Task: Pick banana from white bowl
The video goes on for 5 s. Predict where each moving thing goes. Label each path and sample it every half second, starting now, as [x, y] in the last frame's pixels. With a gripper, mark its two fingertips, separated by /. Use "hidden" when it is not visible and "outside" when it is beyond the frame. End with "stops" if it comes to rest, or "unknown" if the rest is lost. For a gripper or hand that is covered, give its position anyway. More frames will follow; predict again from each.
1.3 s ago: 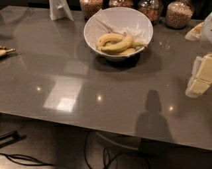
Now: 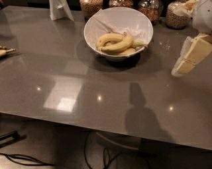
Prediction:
robot gripper: [174, 12]/[176, 74] [158, 4]/[163, 66] [152, 1]/[159, 63] [140, 0]/[151, 54] [125, 0]/[140, 45] [116, 0]/[137, 41] [110, 0]/[137, 41] [108, 4]/[139, 42] [111, 15]/[138, 43] [114, 25]/[134, 45] [114, 32]/[133, 49]

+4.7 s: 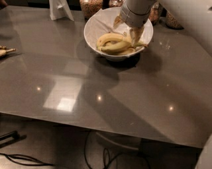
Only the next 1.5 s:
robot gripper: [114, 28]/[133, 47] [115, 34]/[133, 50] [117, 38]/[132, 51] [120, 41]/[131, 51]

